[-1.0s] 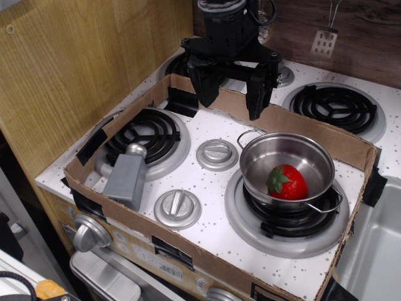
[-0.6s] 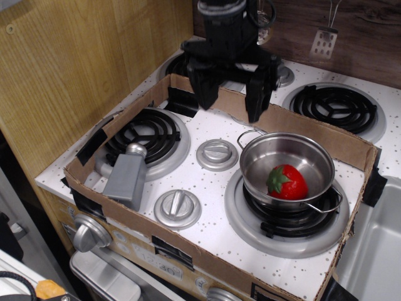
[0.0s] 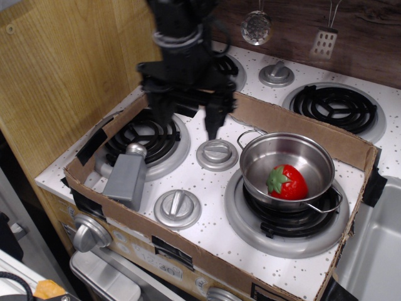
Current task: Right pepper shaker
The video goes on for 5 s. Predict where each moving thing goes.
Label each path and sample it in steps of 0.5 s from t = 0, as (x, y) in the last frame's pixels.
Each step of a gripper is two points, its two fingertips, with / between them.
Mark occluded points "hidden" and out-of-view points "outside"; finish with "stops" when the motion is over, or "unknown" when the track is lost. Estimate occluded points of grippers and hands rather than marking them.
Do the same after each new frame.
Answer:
gray pepper shaker with silver cap: (127, 177) (127, 177) (127, 177) (127, 177) (127, 177) (123, 173) (131, 156) (143, 127) (152, 108) (156, 105) (160, 107)
black robot gripper: (164, 127)/(212, 139) (129, 130)/(178, 140) (105, 137)/(153, 145) (101, 153)/(147, 162) (100, 168)/(146, 176) (107, 164)/(142, 172) (117, 147)/(152, 154) (131, 113)/(163, 119) (140, 91)/(172, 97) (145, 86)/(176, 92) (148, 85)/(179, 92)

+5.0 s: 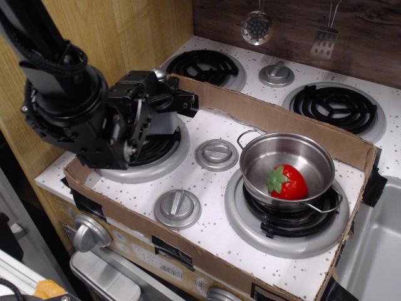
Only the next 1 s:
gray pepper shaker with silver cap: (160, 107) (162, 117) (162, 117)
black robot gripper: (148, 85)/(179, 92) (141, 78)/(186, 88) (135, 75)/(181, 83)

